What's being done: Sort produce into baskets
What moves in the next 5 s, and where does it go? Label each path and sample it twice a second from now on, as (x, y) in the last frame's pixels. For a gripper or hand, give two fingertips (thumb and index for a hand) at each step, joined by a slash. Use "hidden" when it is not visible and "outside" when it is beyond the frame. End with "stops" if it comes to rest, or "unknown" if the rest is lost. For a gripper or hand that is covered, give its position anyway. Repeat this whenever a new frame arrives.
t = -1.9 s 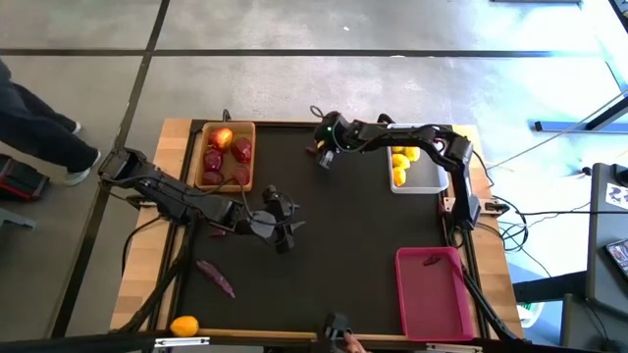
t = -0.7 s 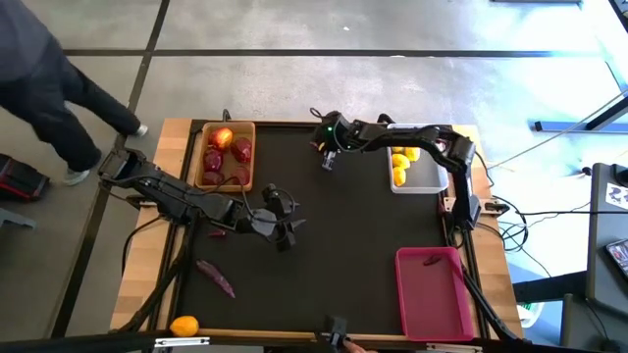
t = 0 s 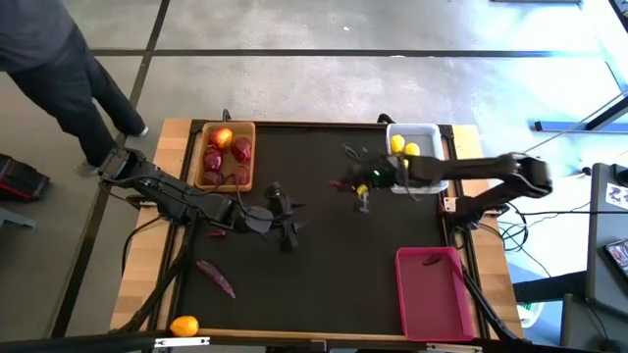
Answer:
small purple sweet potato: (339, 185) (338, 221) (334, 224) (334, 224) (334, 225) (335, 225) (344, 227) (389, 259) hidden hidden hidden
left gripper: (311, 223)/(306, 205) (326, 229)/(324, 211) (329, 233)/(330, 219) (329, 229)/(330, 221) (330, 227)/(330, 222) (330, 228)/(330, 221) (327, 233)/(329, 221) stops
right gripper: (339, 189)/(341, 181) (339, 226)/(339, 217) (336, 228)/(336, 219) (336, 229)/(336, 219) (335, 230)/(335, 219) (336, 230)/(336, 219) (346, 232)/(345, 223) (392, 263)/(391, 255) (412, 263)/(410, 256) (421, 269)/(420, 261) (420, 275)/(422, 263)

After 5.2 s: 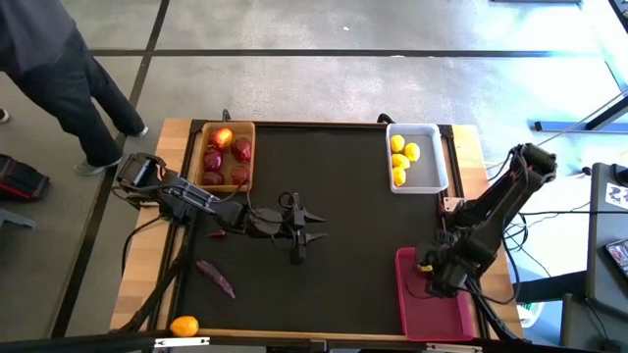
right gripper: (420, 277)/(423, 262) (409, 241)/(408, 228) (402, 216)/(401, 203) (409, 212)/(409, 198) (419, 215)/(419, 200) (424, 215)/(423, 199) (429, 214)/(427, 198) (425, 209)/(423, 194) (429, 211)/(427, 196) (431, 213)/(429, 197) (424, 213)/(422, 197)

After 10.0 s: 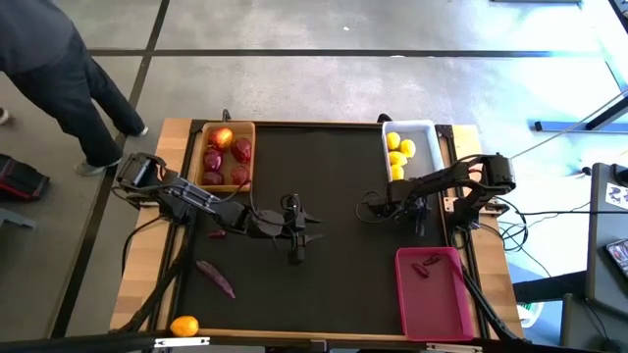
left gripper: (325, 235)/(323, 221) (325, 235)/(323, 221) (325, 235)/(323, 221) (325, 235)/(323, 221) (324, 235)/(323, 221) (323, 236)/(322, 220) (322, 236)/(321, 219) (313, 236)/(311, 218) (271, 236)/(268, 218) (236, 243)/(234, 224) (222, 243)/(221, 225)
right gripper: (421, 211)/(420, 203) (416, 213)/(415, 205) (412, 223)/(411, 216) (414, 249)/(413, 241) (412, 265)/(411, 257) (409, 269)/(409, 260) (407, 271)/(408, 261) (405, 272)/(407, 259) (404, 270)/(406, 252) (404, 270)/(405, 249) (403, 268)/(403, 247)
hand on the left: outside outside outside outside (27, 104)/(32, 120) (31, 102)/(39, 116) (37, 99)/(48, 111) (41, 104)/(54, 115) (39, 142)/(51, 153) outside outside

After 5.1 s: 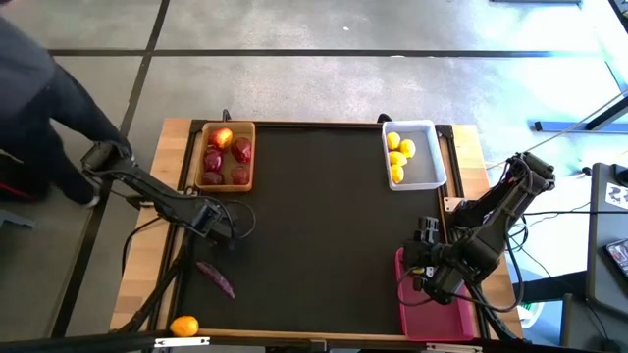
small purple sweet potato: hidden hidden hidden hidden (291, 236) (301, 233) (317, 227) (319, 227) (318, 229) (319, 231) (350, 242)
left gripper: (220, 242)/(219, 225) (218, 238)/(218, 228) (219, 237)/(219, 229) (245, 238)/(245, 231) (282, 239)/(281, 233) (302, 237)/(303, 230) (317, 232)/(318, 224) (319, 232)/(319, 223) (318, 235)/(318, 225) (316, 238)/(319, 222) (313, 242)/(313, 224)
right gripper: (402, 268)/(402, 246) (401, 266)/(401, 244) (401, 264)/(401, 242) (397, 258)/(400, 237) (387, 251)/(390, 231) (367, 243)/(370, 223) (345, 233)/(347, 214) (327, 242)/(329, 221) (319, 238)/(320, 224) (318, 236)/(319, 226) (349, 246)/(349, 237)
hand on the left: outside (71, 115)/(77, 121) (56, 116)/(63, 119) (77, 65)/(88, 72) outside outside (62, 161)/(51, 166) (50, 153)/(40, 158) outside outside outside

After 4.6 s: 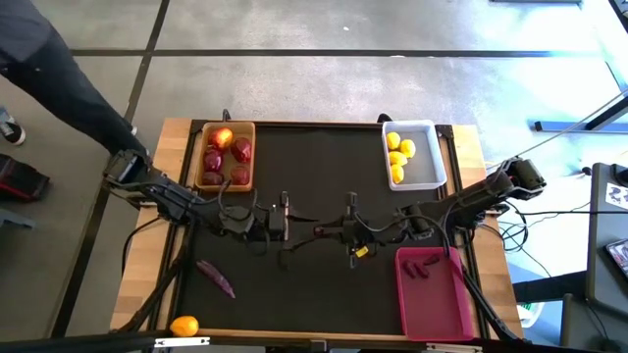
small purple sweet potato: (319, 231) (358, 244) hidden hidden hidden hidden hidden hidden hidden hidden hidden
left gripper: (315, 239)/(319, 221) (312, 243)/(311, 225) (311, 243)/(310, 225) (310, 242)/(309, 225) (311, 242)/(310, 225) (302, 248)/(301, 230) (278, 264)/(277, 245) (236, 281)/(237, 264) (218, 284)/(226, 272) stops
right gripper: (318, 235)/(319, 227) (356, 248)/(357, 239) (391, 259)/(392, 250) (412, 267)/(414, 258) (411, 270)/(414, 259) (406, 268)/(408, 251) (396, 261)/(396, 240) (386, 252)/(389, 230) stops
hand on the left: outside outside outside outside outside outside (75, 140)/(67, 148) (94, 140)/(86, 149) outside outside outside

